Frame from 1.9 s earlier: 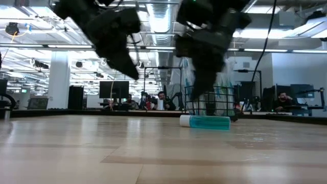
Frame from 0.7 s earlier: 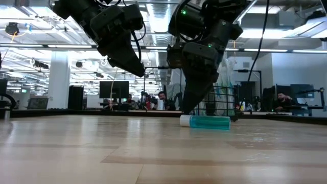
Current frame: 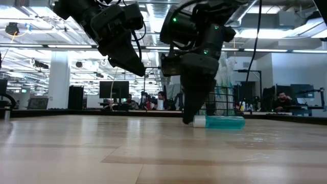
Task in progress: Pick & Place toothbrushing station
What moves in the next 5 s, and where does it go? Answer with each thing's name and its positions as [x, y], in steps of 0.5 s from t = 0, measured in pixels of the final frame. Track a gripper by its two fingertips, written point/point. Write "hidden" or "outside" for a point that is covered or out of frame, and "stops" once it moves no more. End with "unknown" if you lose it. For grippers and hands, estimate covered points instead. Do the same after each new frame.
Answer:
teal mouthwash bottle with white cap: [219, 122] [220, 122] [223, 123] [227, 122] [217, 120] [214, 94] [210, 68] [211, 61] [211, 59] [213, 66] [215, 69]
robot's right gripper: [187, 121]/[187, 123] [193, 119]/[192, 121] [203, 122]/[200, 123] [209, 127]/[206, 126] [200, 122]/[198, 122] [193, 92]/[191, 93] [193, 63]/[193, 65] [197, 53]/[198, 55] [201, 48]/[202, 50] [204, 53]/[205, 55] [208, 57]/[210, 59]

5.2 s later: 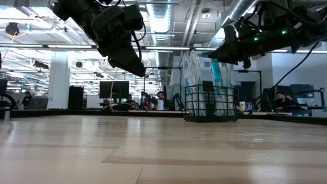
teal mouthwash bottle with white cap: [216, 70] [211, 79] [208, 85] [212, 85] [215, 85] [213, 86] [211, 89] stops
robot's right gripper: [209, 57]/[211, 59] [203, 64]/[205, 66] [200, 73]/[202, 75] [208, 73]/[211, 75] [208, 74]/[211, 76] [207, 77]/[209, 79] [204, 79]/[206, 81] [202, 83]/[205, 84] stops

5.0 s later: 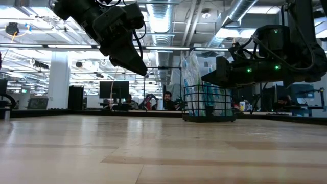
teal mouthwash bottle with white cap: [209, 91] [209, 91] [210, 93] [215, 103] stops
robot's right gripper: [202, 83]/[205, 85] [202, 83]/[205, 85] [202, 83]/[205, 85] [200, 83]/[205, 85] [201, 82]/[205, 84] [202, 78]/[206, 80] [201, 76]/[205, 78] [214, 70]/[217, 73] [219, 72]/[221, 74] [244, 65]/[242, 68] [291, 57]/[279, 62]

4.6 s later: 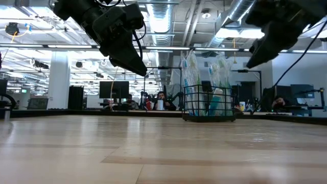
robot's left gripper: [145, 75]/[146, 72] [146, 75]/[146, 72] [146, 74]/[147, 72] [147, 74]/[147, 71] [147, 73]/[147, 71] [148, 73]/[148, 70] [150, 70]/[152, 66] [152, 68]/[154, 64] stops
robot's right gripper: [251, 64]/[248, 68] [311, 51]/[293, 56] outside outside outside outside outside outside outside outside outside

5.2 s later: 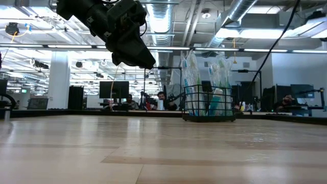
teal mouthwash bottle with white cap: hidden hidden [312, 36] [281, 26] [237, 14] [227, 20] [225, 33] [219, 44] [215, 59] [215, 63] [212, 74]
robot's right gripper: outside outside outside outside outside outside [227, 15]/[226, 16] [220, 27]/[219, 29] [214, 44]/[213, 45] [213, 47]/[213, 49] [207, 58]/[207, 59]

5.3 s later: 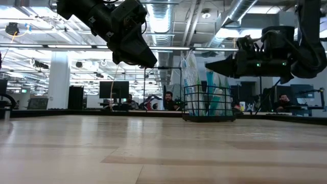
teal mouthwash bottle with white cap: [210, 80] [210, 80] [209, 83] [208, 87] [207, 91] [207, 91] [208, 92] [208, 92] [207, 91] [208, 94] [211, 100]
robot's right gripper: [205, 65]/[206, 66] [205, 66]/[206, 67] [205, 67]/[206, 68] [205, 71]/[206, 72] [201, 83]/[202, 83] [200, 83]/[200, 84] [202, 84]/[202, 85] [202, 80]/[203, 81] [200, 78]/[200, 79] stops

